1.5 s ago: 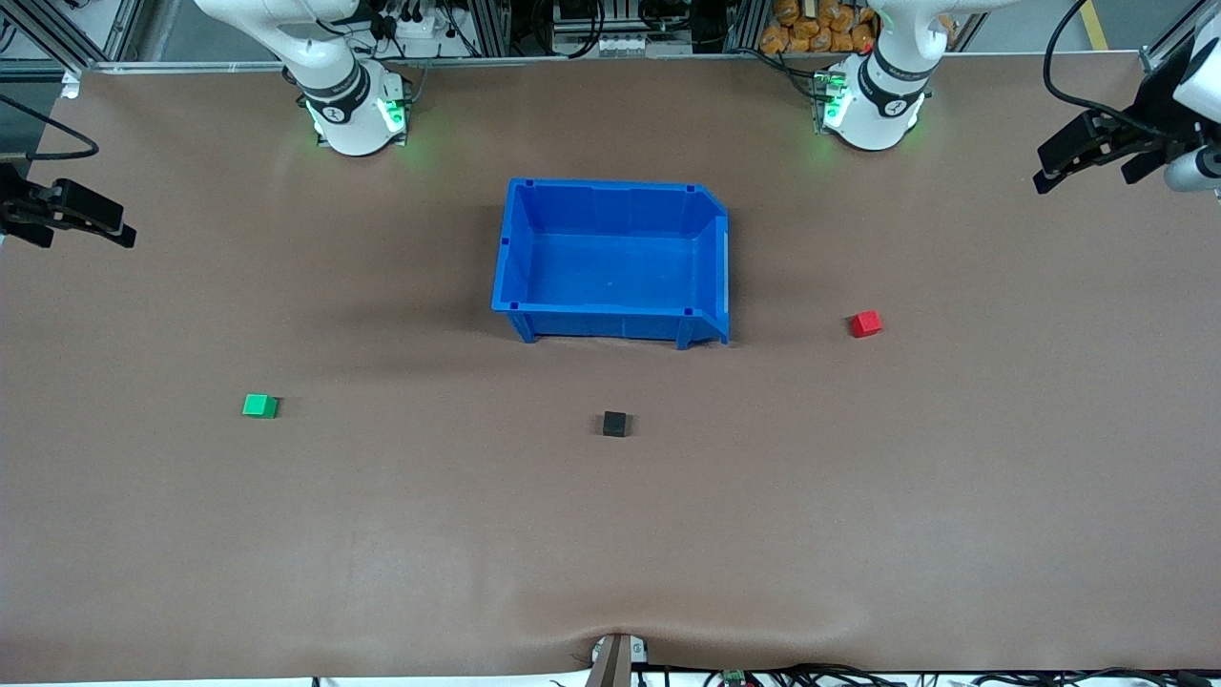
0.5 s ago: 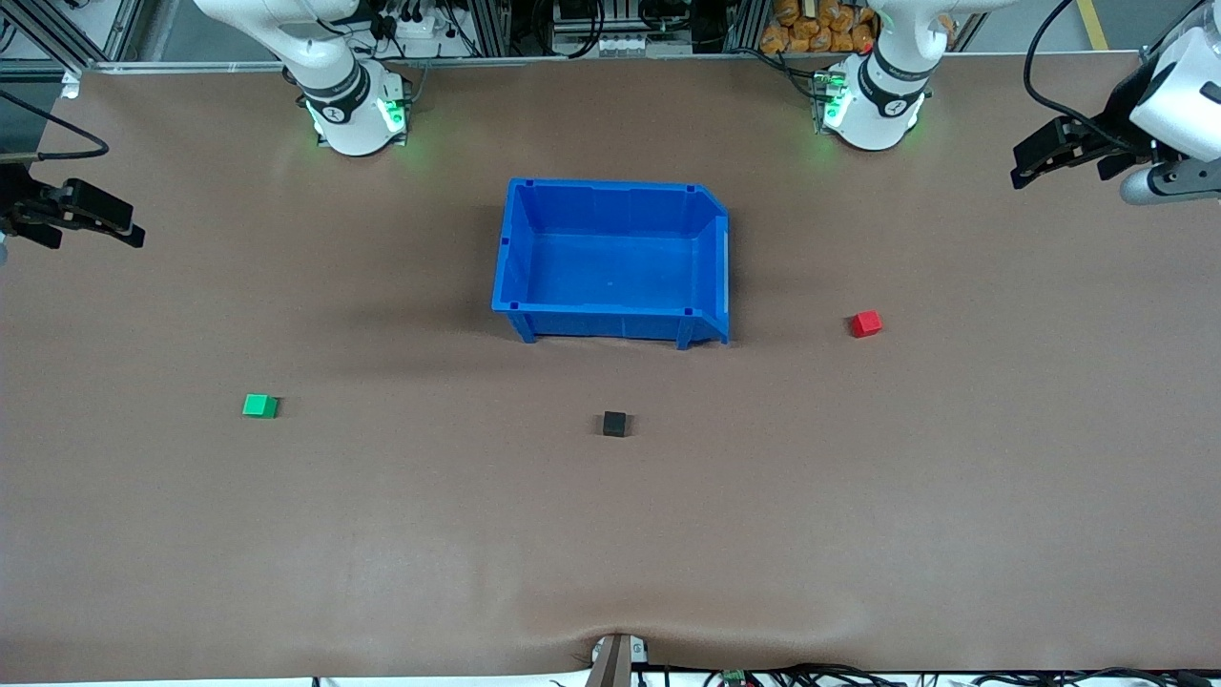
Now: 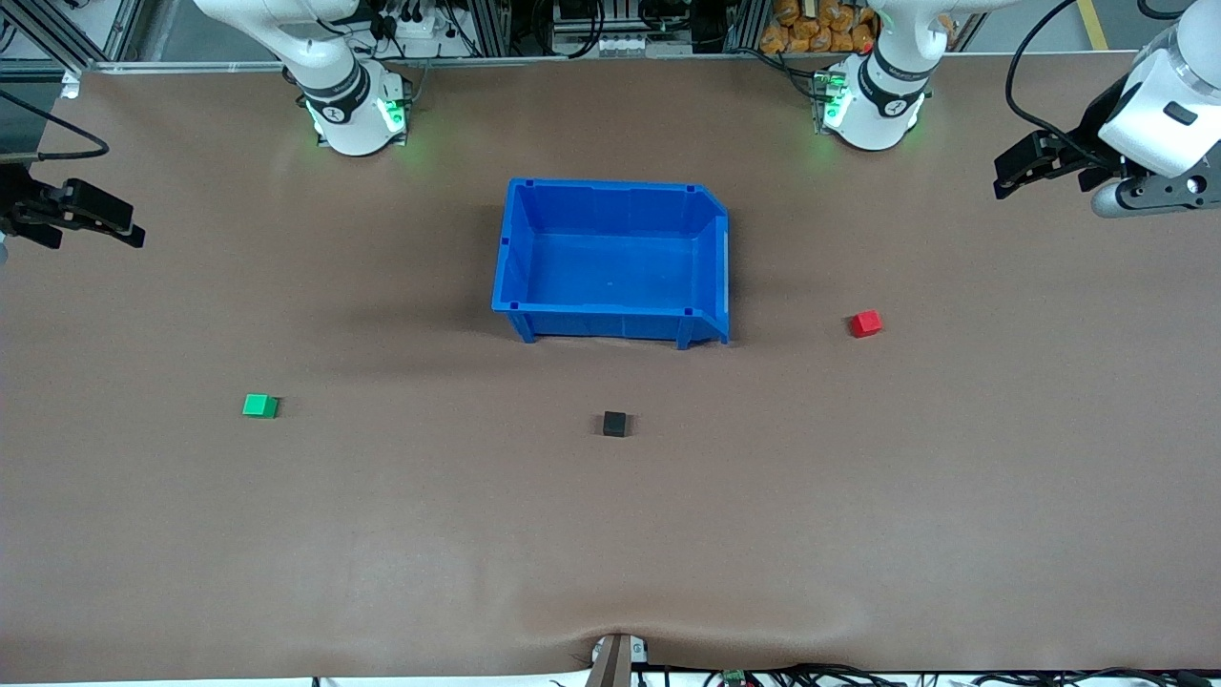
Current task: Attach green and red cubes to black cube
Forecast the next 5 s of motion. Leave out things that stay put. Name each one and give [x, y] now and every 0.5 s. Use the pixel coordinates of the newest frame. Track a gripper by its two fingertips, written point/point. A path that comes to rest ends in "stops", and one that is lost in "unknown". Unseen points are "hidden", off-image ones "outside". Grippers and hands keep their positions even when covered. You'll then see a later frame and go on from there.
robot's left gripper: [1003, 195]/[1082, 187] [987, 215]/[1060, 201] [952, 253]/[1018, 240] [925, 274]/[985, 263] [906, 278]/[964, 267] [889, 301]/[942, 286] [862, 326]/[910, 314] [849, 336]/[894, 325] stops
robot's right gripper: [65, 242]/[142, 241] [65, 242]/[141, 240] [56, 241]/[133, 240] [69, 244]/[146, 242] [80, 248]/[155, 246] [101, 283]/[169, 285] [157, 359]/[217, 355] [209, 390]/[262, 387] [231, 394]/[279, 393] [231, 400]/[279, 398] [238, 403]/[279, 402]

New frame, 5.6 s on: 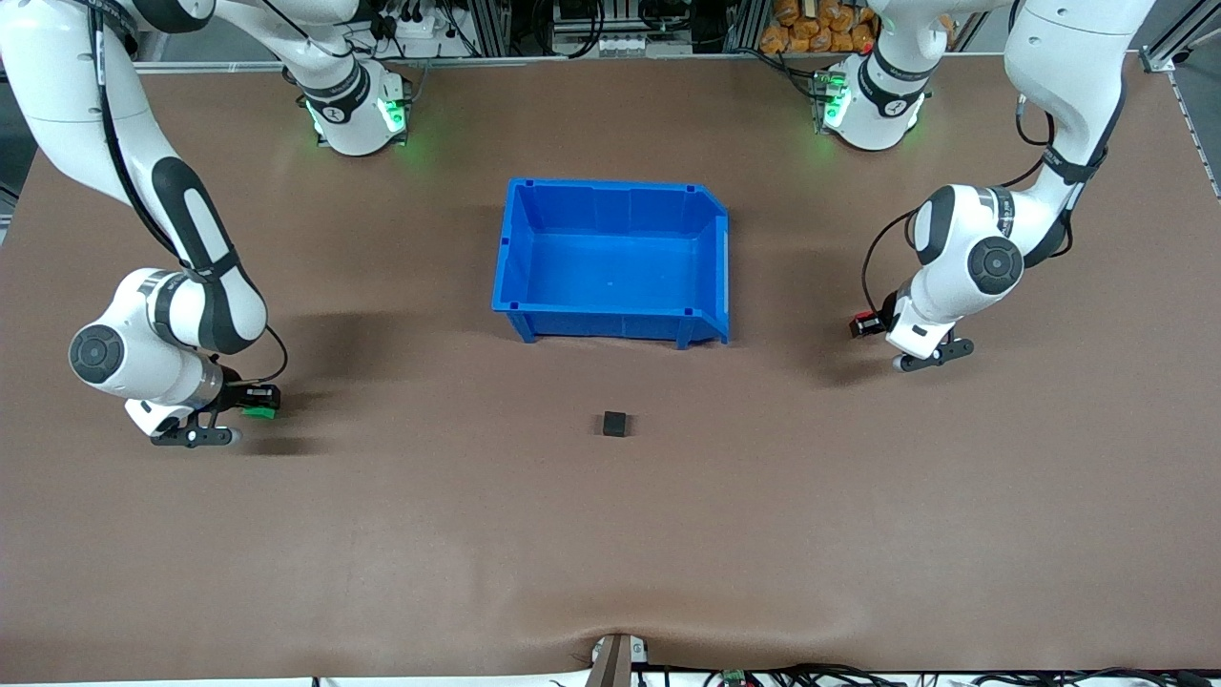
green cube: [259, 405] [257, 412] [255, 420] [251, 429] [247, 446] [272, 461] [332, 448] hidden hidden hidden hidden
red cube: [866, 324] [865, 325] [865, 326] [863, 332] [843, 363] [781, 411] [745, 435] [702, 437] [678, 436] [663, 432] [654, 433]
robot's left gripper: [860, 335]/[885, 327] [858, 338]/[883, 330] [860, 339]/[878, 333] [862, 346]/[880, 340] [852, 377]/[868, 363] [780, 429]/[788, 409] [752, 452]/[755, 430] [710, 450]/[712, 428] [685, 446]/[686, 425] [670, 442]/[671, 421] [664, 443]/[663, 422]
robot's right gripper: [250, 404]/[276, 403] [248, 415]/[270, 414] [247, 420]/[268, 416] [242, 429]/[262, 419] [233, 459]/[248, 438] [257, 481]/[264, 457] [346, 464]/[348, 440] [407, 445]/[407, 422] [413, 432]/[413, 410] stops

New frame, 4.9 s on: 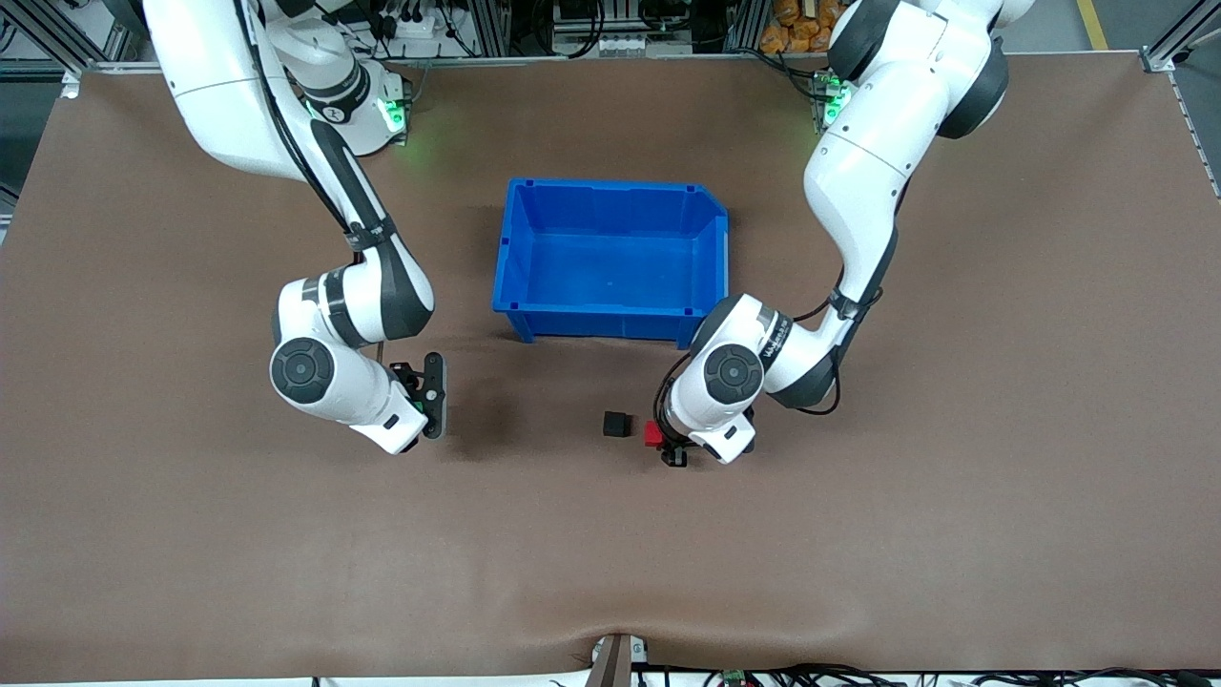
red cube: [654, 433] [649, 429] [642, 427] stops
robot's left gripper: [664, 443]/[663, 422] [659, 440]/[658, 419] [654, 437]/[653, 416] [644, 434]/[644, 413] [640, 434]/[640, 412] [647, 439]/[646, 389] [686, 440]/[692, 384] [810, 428]/[835, 367] [953, 367]/[999, 313] [1091, 275]/[1168, 249] [1039, 252]/[1118, 238]
robot's right gripper: [420, 426]/[420, 404] [420, 426]/[420, 404] [420, 426]/[420, 404] [420, 426]/[420, 404] [435, 423]/[436, 401] [501, 407]/[504, 385] [523, 417]/[527, 395] [565, 419]/[571, 398] [577, 429]/[582, 408] [577, 431]/[582, 411] [588, 427]/[593, 406]

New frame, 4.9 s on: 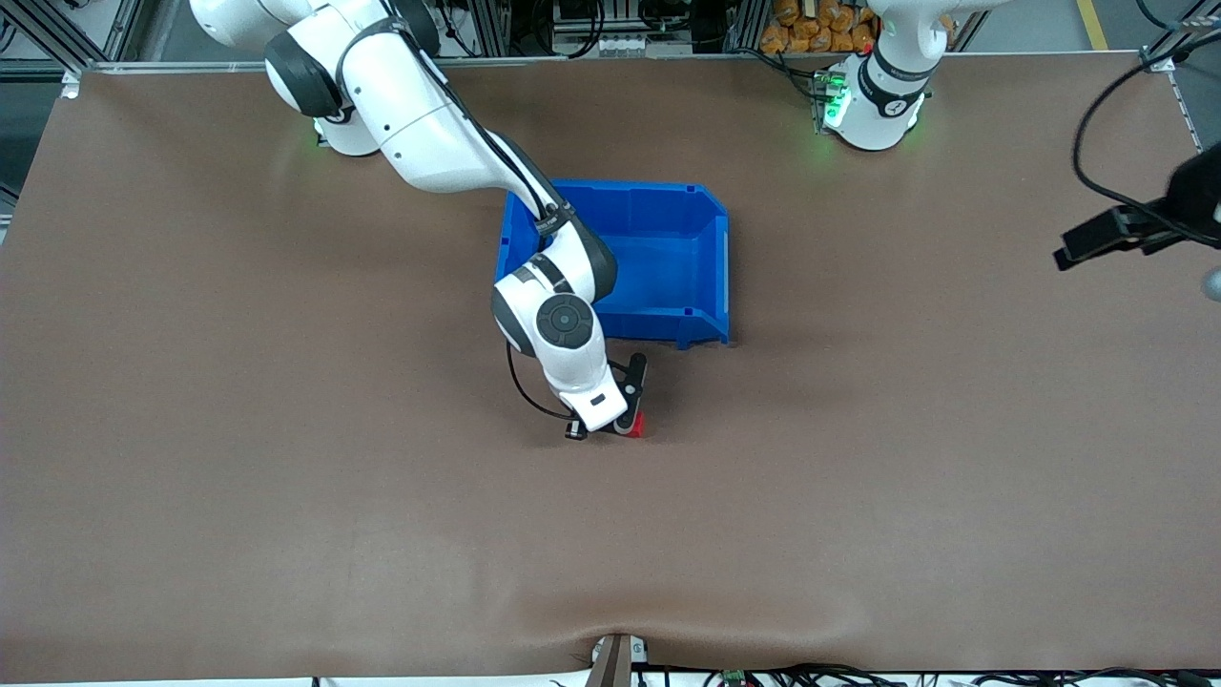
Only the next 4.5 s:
robot's left gripper: [1064, 264]/[1143, 248] [1012, 208]/[1091, 196] [1015, 198]/[1095, 186] [1031, 184]/[1113, 172] [1026, 185]/[1108, 172] [1029, 187]/[1111, 174] stops
robot's right gripper: [586, 427]/[590, 407] [588, 441]/[597, 399] [574, 453]/[588, 404] [482, 462]/[509, 409] [326, 475]/[372, 418] [225, 443]/[281, 386] [98, 385]/[174, 334] [65, 295]/[146, 272] [63, 250]/[140, 251] [73, 239]/[148, 243]

